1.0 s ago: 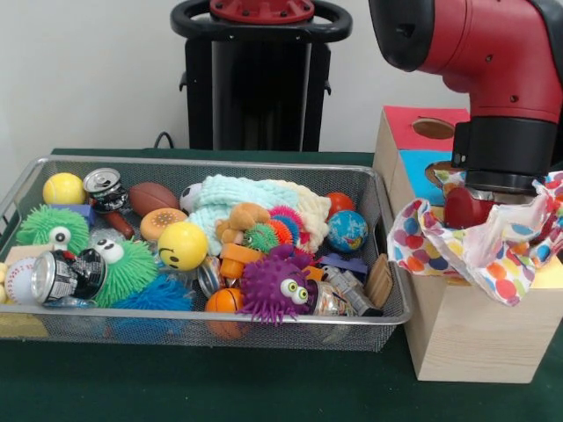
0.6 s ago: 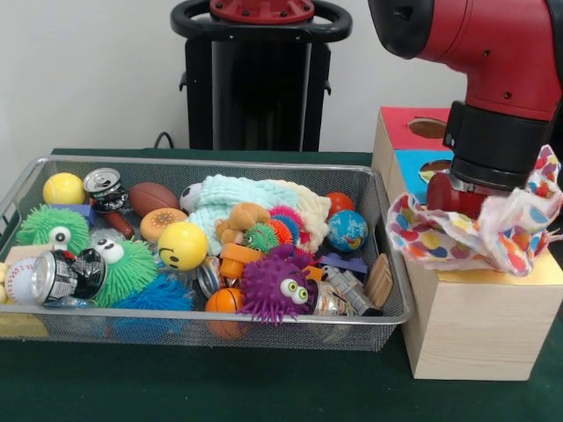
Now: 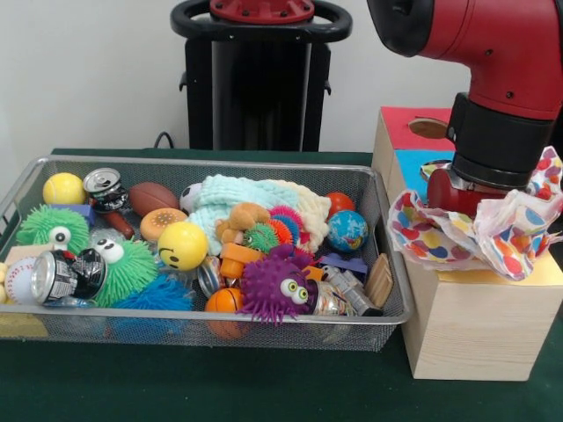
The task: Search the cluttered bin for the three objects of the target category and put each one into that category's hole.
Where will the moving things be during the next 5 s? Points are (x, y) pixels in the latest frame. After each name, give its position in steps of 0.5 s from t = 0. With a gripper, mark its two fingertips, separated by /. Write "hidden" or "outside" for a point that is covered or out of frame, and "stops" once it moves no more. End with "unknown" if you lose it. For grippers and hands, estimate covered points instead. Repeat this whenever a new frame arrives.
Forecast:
gripper: (451, 273)/(451, 273) (452, 274)/(450, 274) (475, 275)/(451, 275) (476, 277)/(452, 277) (482, 254)/(457, 254) (508, 157)/(477, 156) outside/(526, 51) outside/(554, 27) (545, 88)/(500, 84) (495, 158)/(457, 153) (492, 171)/(454, 167)

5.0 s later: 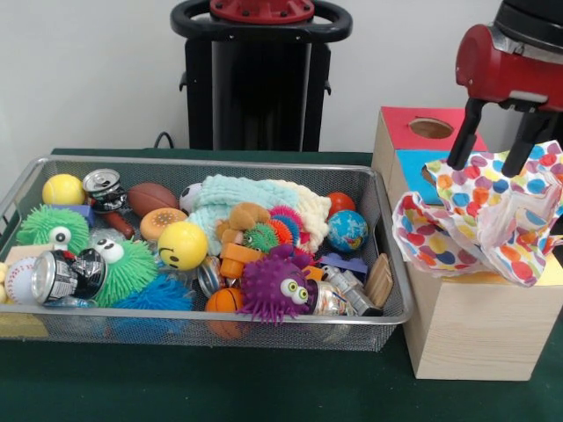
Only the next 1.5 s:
gripper: (495, 168)/(457, 163) (484, 156)/(484, 156) (485, 153)/(485, 153) (481, 205)/(481, 205)

